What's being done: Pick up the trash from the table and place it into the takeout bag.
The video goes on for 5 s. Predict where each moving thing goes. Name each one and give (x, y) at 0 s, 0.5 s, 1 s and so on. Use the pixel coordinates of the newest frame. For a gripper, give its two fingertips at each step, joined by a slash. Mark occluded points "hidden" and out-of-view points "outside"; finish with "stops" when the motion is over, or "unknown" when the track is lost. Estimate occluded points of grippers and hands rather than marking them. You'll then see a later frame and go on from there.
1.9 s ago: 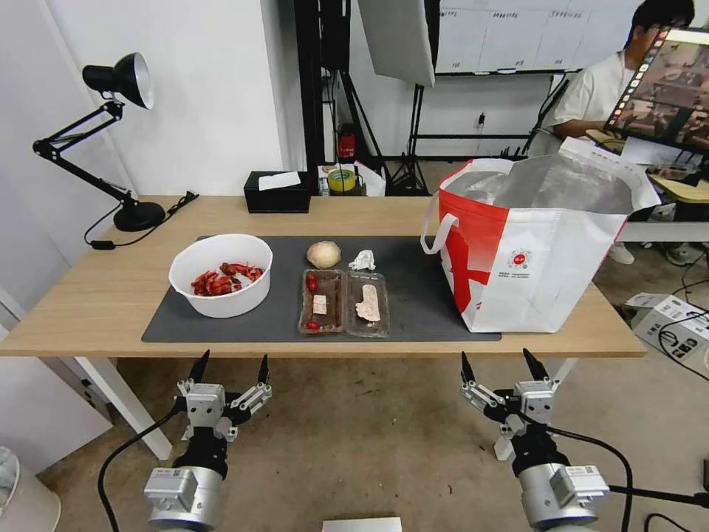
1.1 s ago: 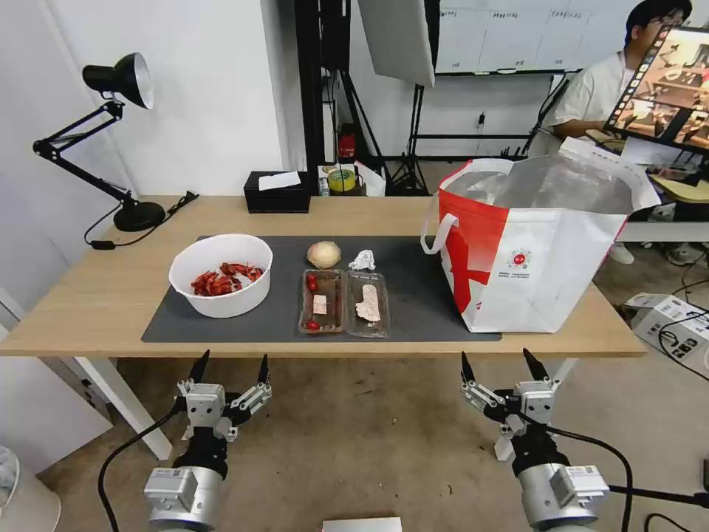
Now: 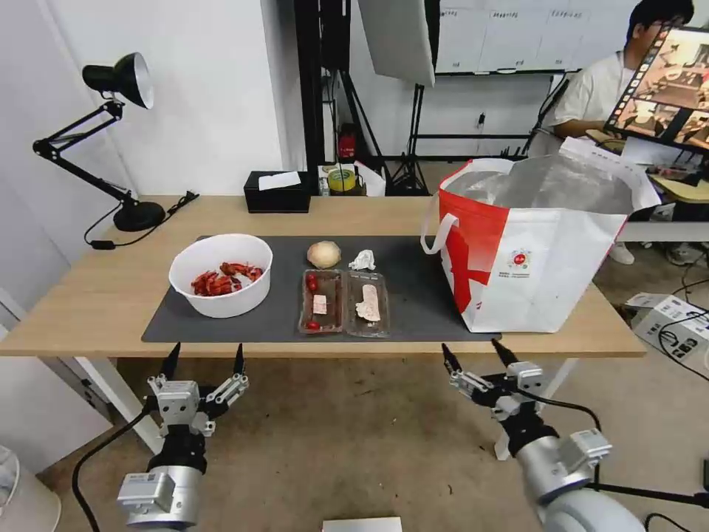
robot's left gripper: (177, 347)/(242, 347) (182, 347)/(246, 347) (178, 346)/(242, 345) (176, 362)/(237, 360) (170, 370)/(230, 366) (167, 377)/(227, 373) (162, 376)/(224, 370) (162, 374)/(223, 367) (165, 373)/(227, 367) (160, 375)/(224, 368) (164, 380)/(226, 373)
robot's right gripper: (492, 343)/(444, 348) (488, 342)/(440, 346) (451, 332)/(427, 313) (408, 327)/(405, 286) (382, 333)/(374, 294) (379, 336)/(369, 296) (360, 336)/(353, 299) (362, 333)/(356, 296) (361, 336)/(356, 297) (351, 336)/(347, 297) (352, 338)/(339, 303)

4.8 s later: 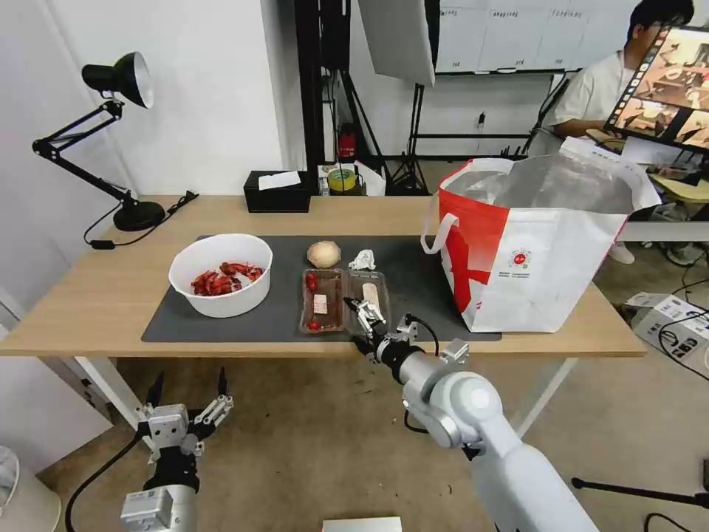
clear plastic clamshell box: (345, 303) (345, 303) (345, 303) (345, 303) (345, 303) (345, 303) (345, 300) (347, 297) (348, 294) (340, 292) (334, 292)
robot's left gripper: (161, 377)/(224, 370) (165, 383)/(227, 377) (164, 387)/(227, 381) (164, 390)/(227, 384) (162, 391)/(225, 384) (162, 390)/(225, 384) (163, 391)/(226, 385) (161, 391)/(224, 385) (161, 391)/(225, 384) (160, 390)/(223, 383) (155, 389)/(220, 382)
robot's right gripper: (352, 339)/(344, 301) (356, 339)/(342, 303) (368, 340)/(355, 304) (368, 343)/(357, 307) (364, 341)/(354, 305) (361, 340)/(352, 303) (362, 335)/(353, 298) (369, 327)/(360, 289) (385, 313)/(369, 280) (383, 289)/(365, 257) (345, 297)/(326, 263)

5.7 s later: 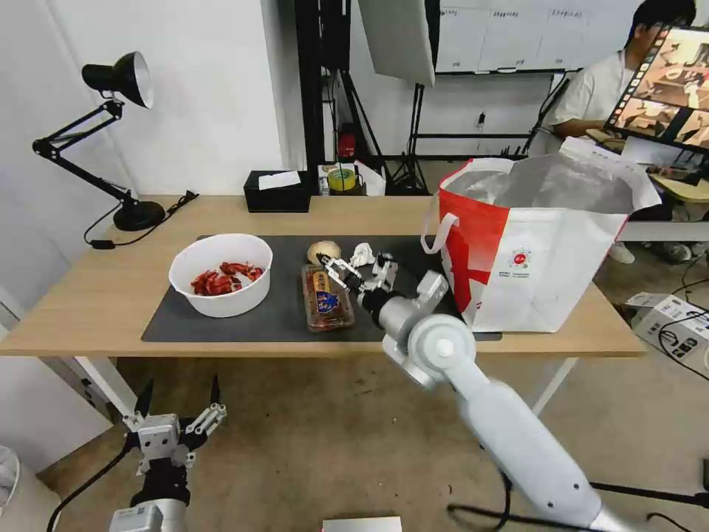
robot's left gripper: (149, 382)/(215, 375) (150, 365)/(214, 361) (155, 358)/(218, 357) (167, 358)/(228, 359) (169, 357)/(230, 358) (174, 349)/(233, 351) (229, 314)/(274, 313) (275, 308)/(298, 294) (286, 305)/(310, 289) (297, 308)/(322, 292) (293, 313)/(320, 296)
robot's right gripper: (350, 263)/(319, 250) (327, 239)/(316, 245) (314, 261)/(314, 261) (314, 269)/(314, 269) (316, 274)/(316, 274) (315, 259)/(315, 259) (311, 261)/(311, 261) (305, 267)/(305, 267) (302, 269)/(301, 269) (306, 273)/(306, 274) (307, 279)/(307, 279)

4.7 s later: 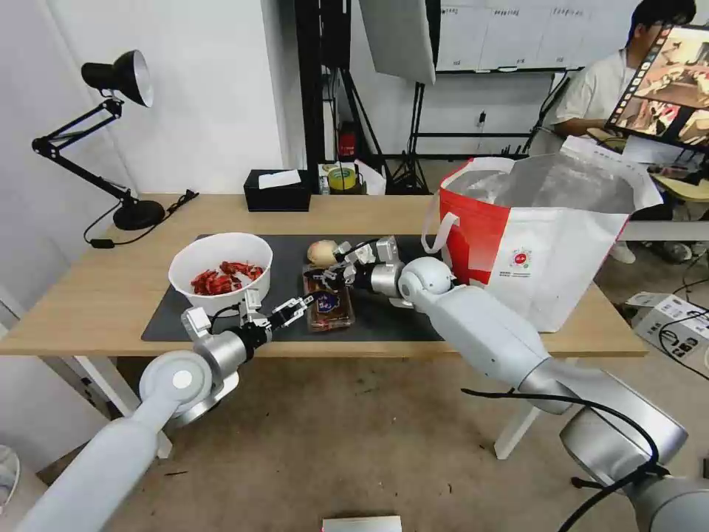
clear plastic clamshell box: (328, 298) (329, 298) (329, 298) (329, 298) (329, 298) (330, 288) (348, 248) (365, 208) (393, 165) (465, 112) (501, 140)
robot's left gripper: (294, 310)/(319, 293) (295, 315)/(323, 297) (306, 315)/(332, 298) (317, 311)/(330, 304) (321, 309)/(321, 309) (319, 304)/(319, 304) (317, 287)/(317, 287) (321, 240)/(321, 240) (384, 180)/(384, 180) (454, 131)/(455, 131) (487, 156)/(487, 156)
robot's right gripper: (307, 276)/(307, 276) (309, 278)/(309, 278) (310, 276)/(310, 276) (310, 276)/(310, 276) (314, 274)/(314, 274) (317, 248)/(317, 249) (380, 258)/(364, 264) (445, 296)/(405, 315) (495, 337)/(446, 350) (497, 361)/(448, 369) (498, 362)/(448, 370)

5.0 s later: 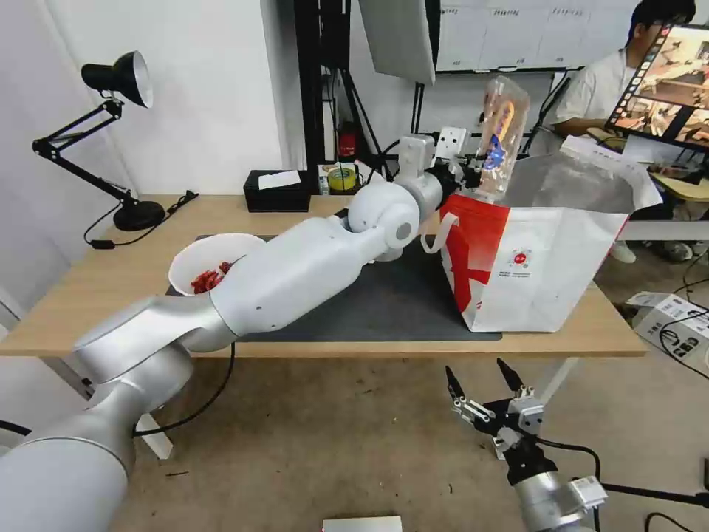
robot's left gripper: (487, 156)/(487, 156) (484, 149)/(510, 152) (404, 167)/(453, 174) (300, 234)/(345, 249) (238, 271)/(287, 280) (192, 325)/(245, 329) (174, 347)/(230, 348) (176, 357)/(231, 358) (182, 358)/(236, 359) (178, 357)/(232, 357) (166, 361)/(221, 360)
robot's right gripper: (498, 362)/(448, 370) (497, 361)/(447, 369) (496, 354)/(446, 363) (486, 350)/(436, 361) (485, 352)/(434, 361) (500, 359)/(447, 363) (501, 363)/(448, 366) (501, 363)/(448, 366) (498, 347)/(446, 351) (449, 279)/(403, 299) (412, 265)/(368, 277)

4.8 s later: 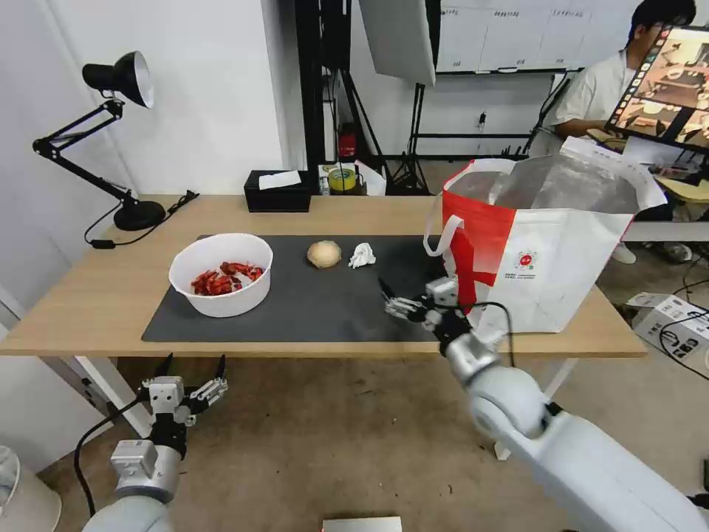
crumpled white tissue: (362, 256) (362, 256) (362, 256) (362, 256) (362, 256) (363, 255) (367, 246) (386, 221) hidden hidden hidden
robot's left gripper: (170, 358)/(224, 357) (164, 361)/(219, 360) (163, 365)/(219, 363) (164, 367)/(219, 364) (166, 368)/(221, 366) (167, 369)/(222, 367) (168, 371)/(222, 369) (172, 373)/(227, 371) (177, 373)/(232, 371) stops
robot's right gripper: (423, 264)/(379, 280) (404, 245)/(361, 253) (387, 238)/(349, 243) (381, 244)/(344, 249) (384, 251)/(348, 255) (377, 254)/(354, 257) (370, 247)/(366, 248) (375, 232)/(375, 232) (481, 139)/(481, 139) (517, 145)/(501, 146) (533, 150)/(482, 154)

